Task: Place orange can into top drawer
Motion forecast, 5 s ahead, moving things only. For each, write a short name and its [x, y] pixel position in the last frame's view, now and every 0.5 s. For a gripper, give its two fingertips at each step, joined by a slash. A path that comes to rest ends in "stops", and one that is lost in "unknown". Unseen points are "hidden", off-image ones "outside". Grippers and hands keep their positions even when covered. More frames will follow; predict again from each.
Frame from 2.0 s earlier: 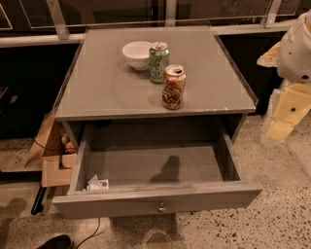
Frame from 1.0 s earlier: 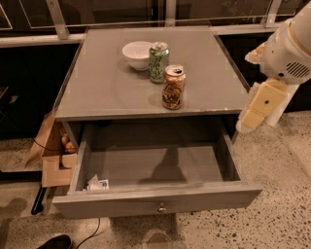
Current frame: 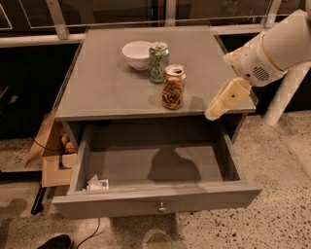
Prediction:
robot gripper: [208, 117]/[224, 58] [203, 120]/[221, 67] [193, 117]/[214, 69] [182, 110]/[204, 62] [172, 106]/[196, 58] [165, 106]/[188, 61] [158, 102]/[176, 67] [159, 98]/[175, 68] [161, 94]/[174, 70] [162, 93]/[174, 72] [164, 98]/[175, 75]

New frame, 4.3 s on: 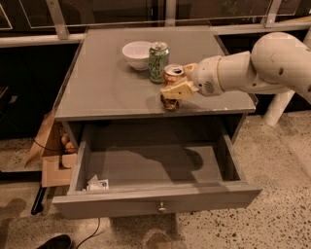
orange can: [173, 87] [174, 91] [176, 95] [177, 104] [176, 122] [176, 139] [175, 145] [177, 150] [174, 154] [169, 157] [164, 160]
robot gripper: [162, 92]/[173, 71] [163, 97]/[175, 74] [165, 101]/[177, 77] [166, 111]/[178, 85] [166, 129]/[177, 103] [167, 147]/[176, 121] [167, 153]/[176, 127] [167, 159]/[174, 134] [165, 163]/[171, 139] [160, 166]/[166, 142] [155, 169]/[162, 144]

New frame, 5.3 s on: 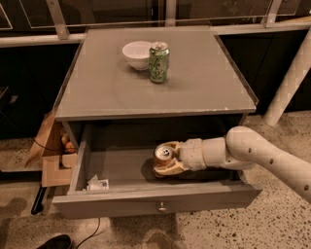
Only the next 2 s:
robot gripper: [154, 170]/[161, 145] [153, 171]/[159, 147] [153, 171]/[159, 147] [153, 173]/[158, 148] [153, 177]/[156, 148]

